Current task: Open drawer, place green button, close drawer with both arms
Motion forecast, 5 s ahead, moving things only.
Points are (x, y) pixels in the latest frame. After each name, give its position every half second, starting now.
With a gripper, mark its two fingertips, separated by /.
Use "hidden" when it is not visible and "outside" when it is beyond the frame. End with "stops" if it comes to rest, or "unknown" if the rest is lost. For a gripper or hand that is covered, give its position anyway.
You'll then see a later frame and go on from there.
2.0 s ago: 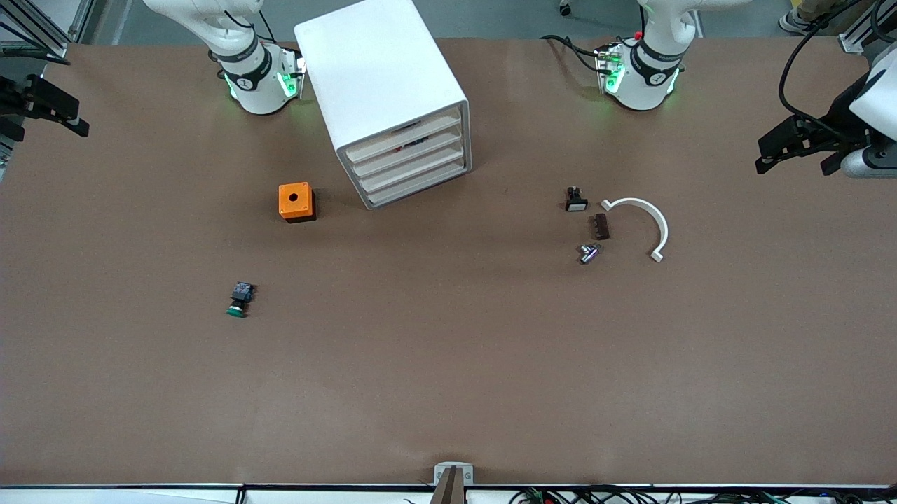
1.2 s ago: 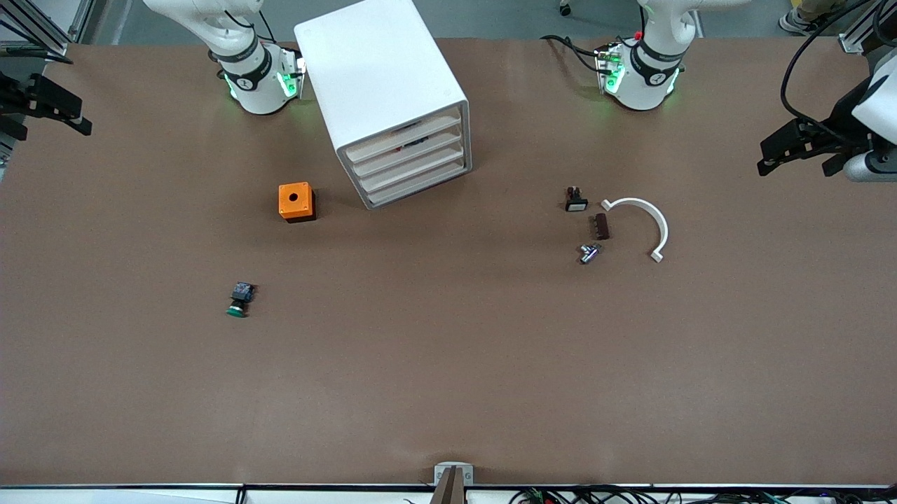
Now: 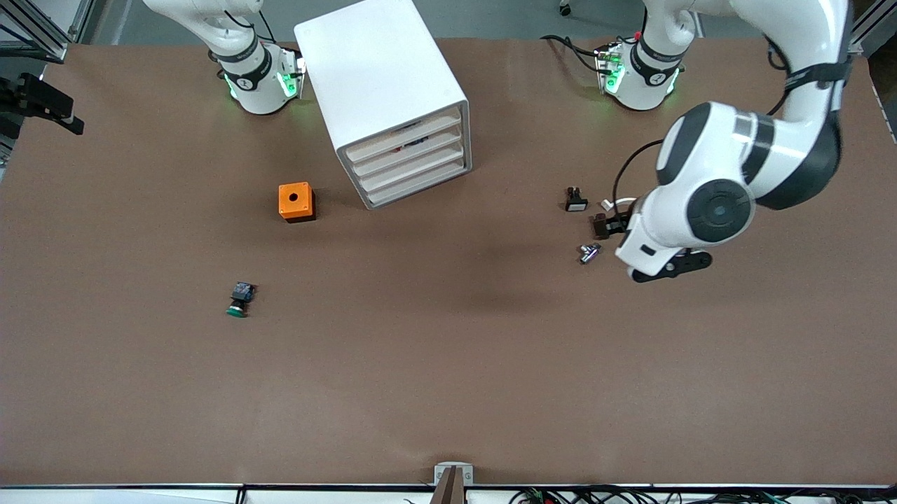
robot's left gripper: (606, 225)/(652, 213) (551, 217)/(588, 195) (515, 210)/(541, 180) (476, 211)/(491, 178) (458, 202)/(467, 170) (448, 188)/(454, 163) (443, 162)/(447, 147) (444, 158)/(446, 144) (440, 146)/(441, 140) (441, 145)/(441, 142) (448, 160)/(449, 156)
robot's right gripper: (20, 133)/(80, 129) (23, 133)/(83, 129) (19, 133)/(75, 129) (11, 132)/(71, 129) (13, 133)/(76, 130) (5, 131)/(66, 129) (5, 131)/(67, 128) (6, 134)/(67, 132) (37, 177)/(93, 175) (52, 215)/(104, 214) (81, 262)/(125, 268)

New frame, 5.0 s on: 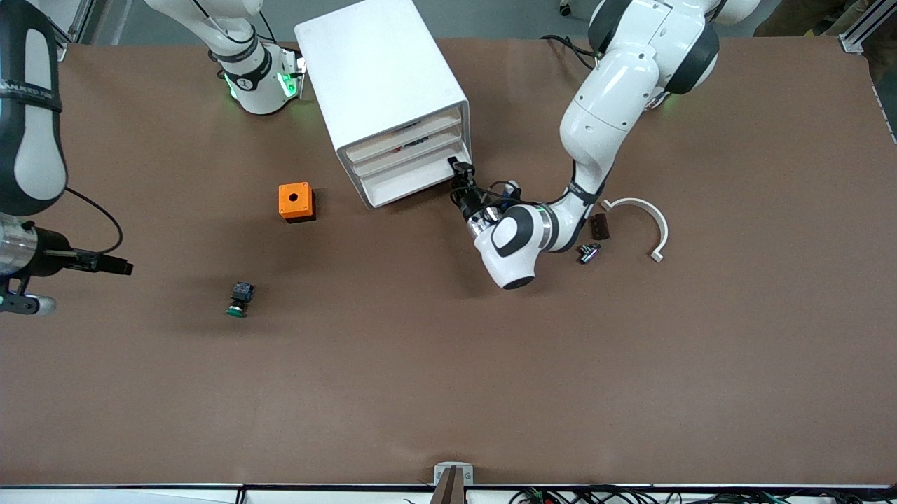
green push button: (241, 298) (241, 298) (241, 298) (241, 298) (241, 298) (248, 290) (256, 279) (281, 263) (364, 227) (404, 211) (421, 205)
white drawer: (405, 153) (416, 176) (422, 186) stops
robot's left gripper: (449, 162)/(450, 158) (460, 187)/(460, 183) (465, 196)/(466, 191) (470, 213)/(472, 196) (477, 234)/(485, 205) (502, 258)/(521, 224) (530, 283)/(556, 254) (574, 350)/(596, 320) (593, 356)/(620, 329) (592, 354)/(622, 328) (601, 355)/(632, 330)
robot's right gripper: (86, 264)/(129, 270) (149, 284)/(187, 293) (198, 290)/(232, 300) (214, 292)/(247, 302) (218, 288)/(250, 300) (228, 288)/(248, 295) (233, 280)/(247, 287) (291, 246)/(302, 259) (382, 209)/(389, 225) (419, 201)/(425, 216) (432, 190)/(438, 205)

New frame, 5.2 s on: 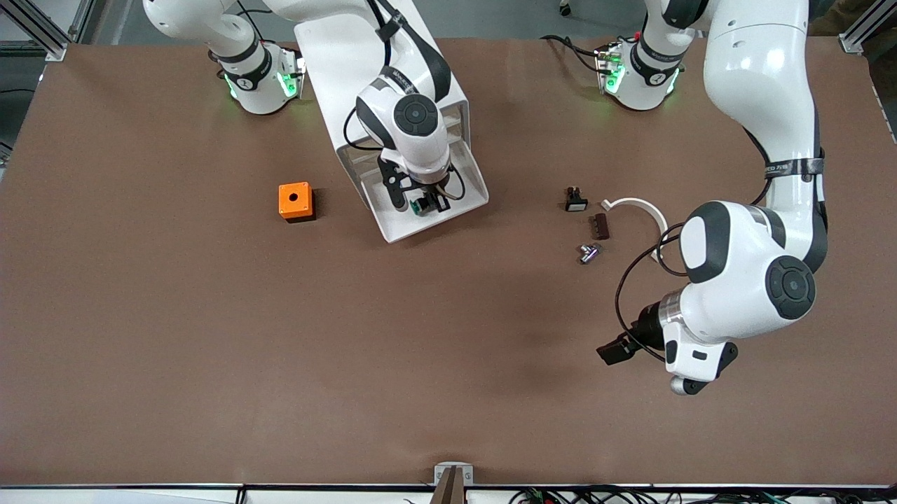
robot's left gripper: (601, 354)/(633, 329) (596, 352)/(628, 327) (566, 336)/(600, 313) (522, 306)/(559, 289) (496, 290)/(532, 274) (501, 293)/(537, 276) (502, 293)/(538, 275) (502, 293)/(538, 275) (500, 298)/(535, 279) (480, 283)/(515, 267) (456, 262)/(492, 249)
robot's right gripper: (434, 191)/(440, 205) (436, 195)/(441, 209) (440, 193)/(445, 207) (443, 191)/(448, 205) (447, 194)/(453, 208) (447, 194)/(453, 208) (445, 192)/(452, 209) (436, 172)/(451, 206) (391, 178)/(419, 210) (272, 221)/(314, 244) (146, 226)/(198, 238)

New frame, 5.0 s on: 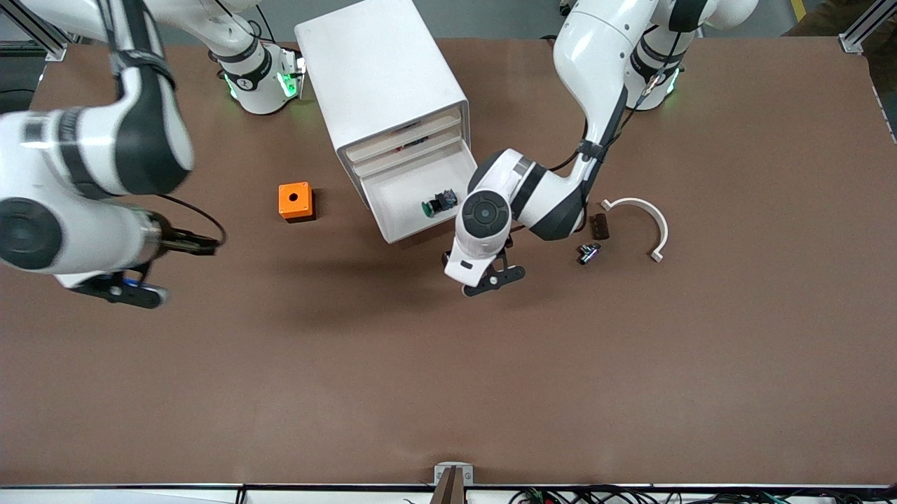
green push button: (440, 203) (440, 203) hidden hidden hidden hidden hidden hidden (418, 160) stops
white drawer: (422, 186) (422, 186) (420, 184) (414, 173) (408, 161) (403, 149) stops
robot's left gripper: (457, 263)/(493, 250) (438, 244)/(474, 234) (429, 232)/(464, 224) (415, 220)/(450, 211) (403, 209)/(438, 199) (396, 197)/(430, 188) (389, 187)/(423, 178) (389, 191)/(423, 182) (409, 230)/(443, 216) (437, 261)/(469, 243) (474, 287)/(507, 267)
robot's right gripper: (155, 228)/(206, 241) (63, 206)/(118, 210) (56, 206)/(112, 210) (23, 206)/(85, 211) (30, 174)/(91, 185) (25, 174)/(88, 182) (4, 175)/(67, 180) (1, 172)/(64, 177) (3, 171)/(63, 174) (11, 164)/(70, 167) (8, 165)/(67, 168)

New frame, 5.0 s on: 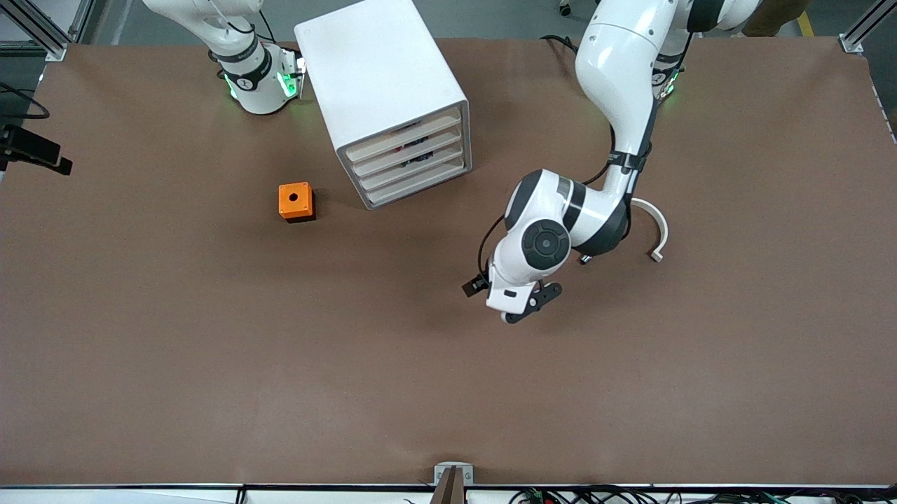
robot's left gripper: (472, 286)/(505, 266) (494, 298)/(528, 278) (561, 268)/(603, 255) (654, 208)/(701, 205) (690, 174)/(739, 173) (718, 158)/(768, 158) (748, 160)/(807, 159) (749, 174)/(809, 173) (758, 176)/(818, 173) (756, 182)/(815, 179) (758, 184)/(817, 181)
robot's right gripper: (8, 165)/(68, 168) (5, 160)/(65, 163) (4, 161)/(64, 163) (9, 157)/(69, 158) (15, 156)/(74, 155) (18, 151)/(77, 150) (21, 148)/(79, 146) stops

